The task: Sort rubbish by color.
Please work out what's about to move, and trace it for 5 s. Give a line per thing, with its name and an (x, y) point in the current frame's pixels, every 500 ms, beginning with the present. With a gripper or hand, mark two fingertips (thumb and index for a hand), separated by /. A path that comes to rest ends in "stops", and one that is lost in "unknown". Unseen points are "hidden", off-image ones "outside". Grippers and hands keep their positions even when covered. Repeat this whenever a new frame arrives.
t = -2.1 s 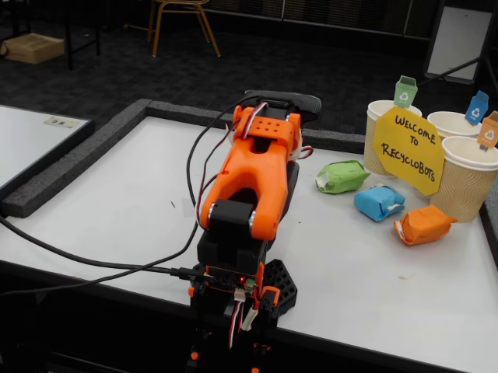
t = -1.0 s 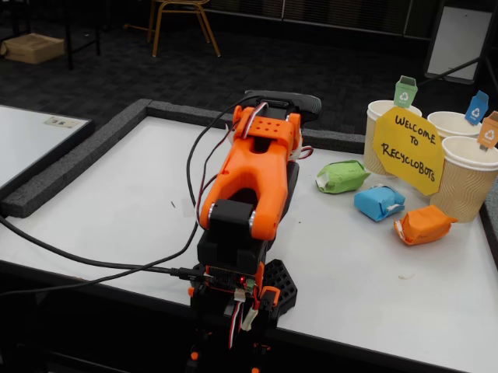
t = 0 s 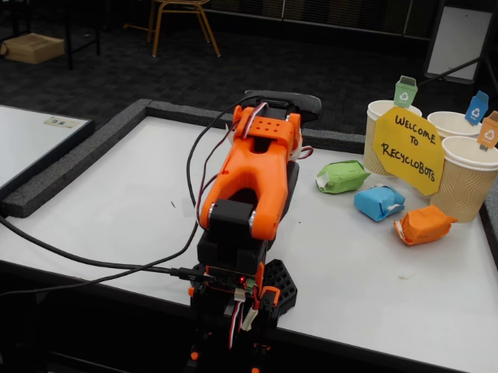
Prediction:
gripper: (277, 195)/(277, 195) (277, 195)/(277, 195) (277, 195)/(277, 195) (277, 195)/(277, 195) (277, 194)/(277, 194) (303, 173)/(305, 167) (379, 151)/(381, 143) (421, 164)/(419, 157) (437, 134)/(434, 127) (408, 134)/(406, 128) (424, 141)/(422, 133)

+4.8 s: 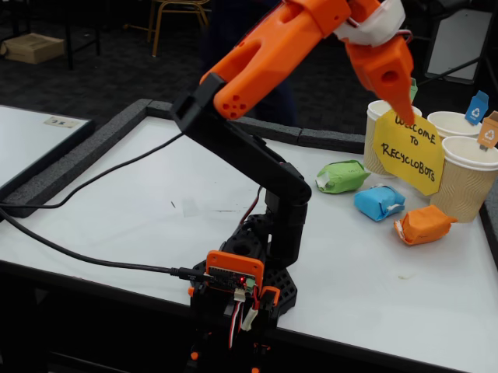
orange paper packet: (425, 225) (425, 225) (424, 224) (427, 216) (436, 187) (435, 133) (420, 54) (408, 36) (429, 47) hidden hidden
gripper: (411, 127)/(409, 120) (432, 177)/(430, 168) (424, 222)/(422, 213) (420, 240)/(417, 227) (424, 227)/(423, 224) (442, 147)/(441, 143) (409, 60)/(407, 57) (402, 51)/(400, 47) (445, 76)/(443, 73) (494, 97)/(492, 94) (496, 105)/(495, 102)

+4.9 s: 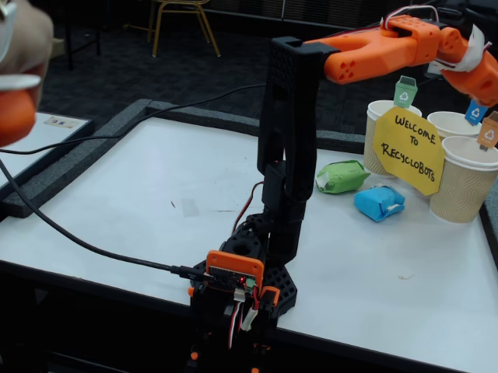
human hand: (12, 76)/(34, 106) (8, 96)/(23, 129) outside outside outside outside outside outside outside outside outside
gripper: outside (496, 117)/(492, 112) (496, 122)/(488, 109) (458, 98)/(458, 98) (375, 74)/(375, 74) (361, 88)/(361, 88) (394, 121)/(394, 121) (396, 182)/(396, 181) (406, 187)/(406, 187) (404, 183)/(404, 183) (389, 202)/(381, 193)

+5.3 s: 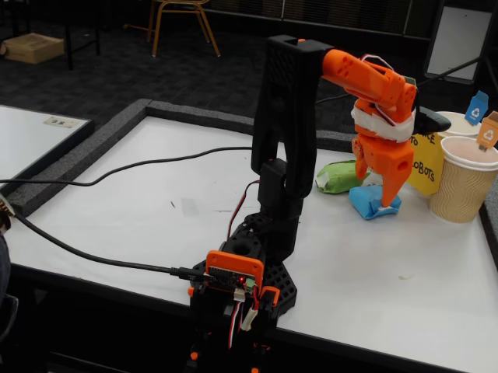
blue paper packet: (374, 201) (383, 200) (384, 200) (380, 201) (372, 203) (369, 204) (367, 204) (367, 204) (375, 202) (389, 158) (414, 65)
gripper: (386, 207)/(373, 193) (398, 189)/(398, 189) (396, 192)/(396, 192) (422, 172)/(422, 172) (393, 200)/(393, 200) (381, 185)/(381, 185) (376, 189)/(369, 181) (377, 209)/(369, 196) (381, 215)/(379, 212) (395, 176)/(394, 174) (419, 69)/(417, 67)

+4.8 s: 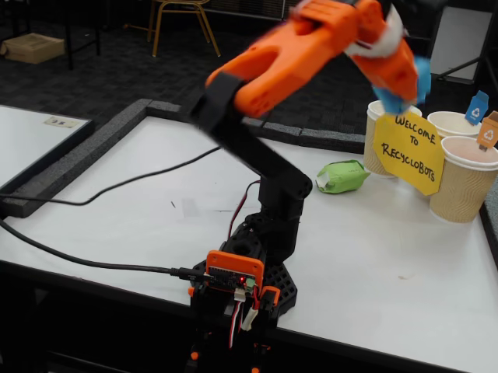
blue paper packet: (404, 85) (433, 23) (444, 46) (454, 68) (434, 126) stops
human hand: outside outside outside (37, 14)/(47, 28) (34, 20)/(47, 39) outside outside outside outside outside outside
gripper: (413, 95)/(411, 93) (445, 33)/(443, 32) (474, 69)/(472, 67) (481, 66)/(470, 57) (484, 73)/(470, 62) (457, 113)/(453, 110) (407, 87)/(407, 87) (354, 74)/(354, 74) (329, 94)/(329, 94) (350, 120)/(350, 120) (353, 162)/(353, 162)

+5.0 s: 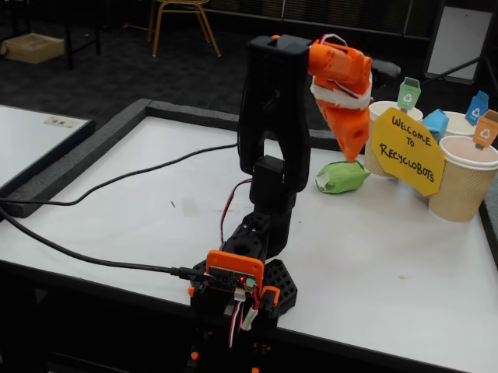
green paper packet: (342, 177) (342, 177) (345, 177) (350, 172) (354, 167) (356, 127) (360, 55) (373, 40) (395, 63) (408, 76) hidden
gripper: (353, 162)/(353, 162) (343, 168)/(339, 157) (362, 170)/(358, 155) (350, 181)/(345, 168) (357, 187)/(356, 184) (361, 128)/(360, 124) (370, 47)/(366, 44) (389, 36)/(385, 34) (420, 69)/(416, 67) (418, 77)/(415, 75) (417, 76)/(401, 69)

